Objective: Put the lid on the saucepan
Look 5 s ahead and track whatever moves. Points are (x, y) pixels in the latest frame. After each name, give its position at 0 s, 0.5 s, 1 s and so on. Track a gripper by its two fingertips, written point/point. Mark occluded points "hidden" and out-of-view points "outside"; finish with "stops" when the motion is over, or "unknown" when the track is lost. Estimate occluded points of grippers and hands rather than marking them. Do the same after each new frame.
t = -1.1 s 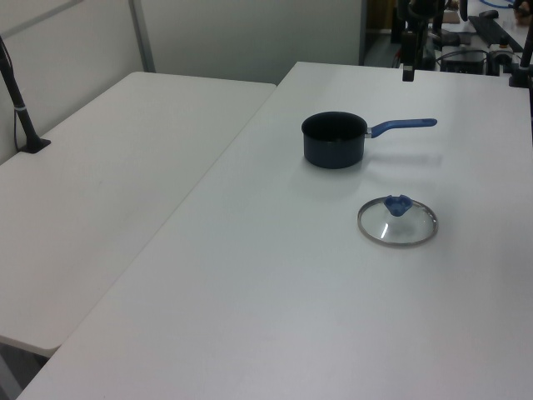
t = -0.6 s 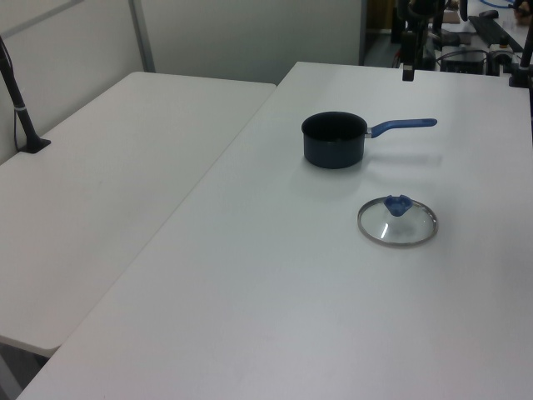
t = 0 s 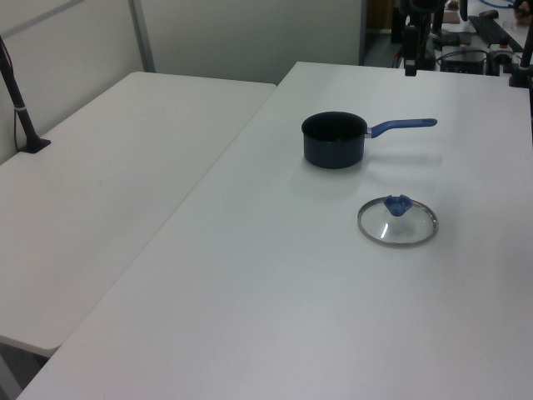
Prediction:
glass lid with blue knob: (397, 219) (397, 219) (397, 219) (397, 219) (397, 219) (397, 219) (397, 219) (397, 219) (394, 209) (392, 177) (382, 127)
gripper: (419, 60)/(411, 76) (419, 58)/(411, 74) (422, 72)/(417, 90) (419, 124)/(422, 144) (407, 157)/(412, 179) (401, 184)/(407, 206) (398, 196)/(404, 217) (398, 200)/(403, 217) (395, 191)/(400, 208) (397, 156)/(401, 171) (388, 106)/(387, 120)

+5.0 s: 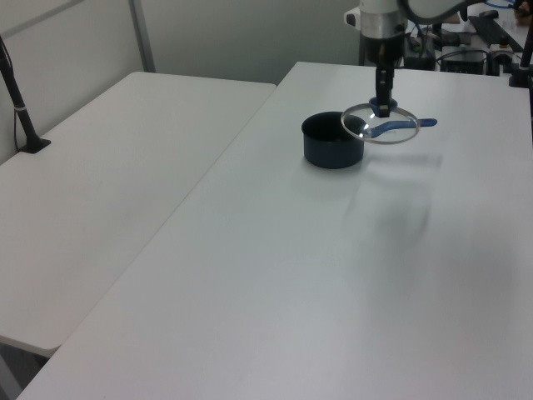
glass lid with blue knob: (381, 122) (357, 119) (348, 123) (336, 123) (333, 124) (331, 125) (331, 125) (331, 125) (330, 123) (332, 123) (335, 124)
gripper: (386, 104)/(385, 117) (363, 102)/(357, 113) (355, 107)/(349, 118) (344, 108)/(337, 120) (340, 109)/(332, 120) (336, 109)/(329, 120) (336, 110)/(329, 121) (336, 109)/(328, 120) (335, 107)/(327, 118) (338, 108)/(331, 119) (341, 109)/(334, 120)

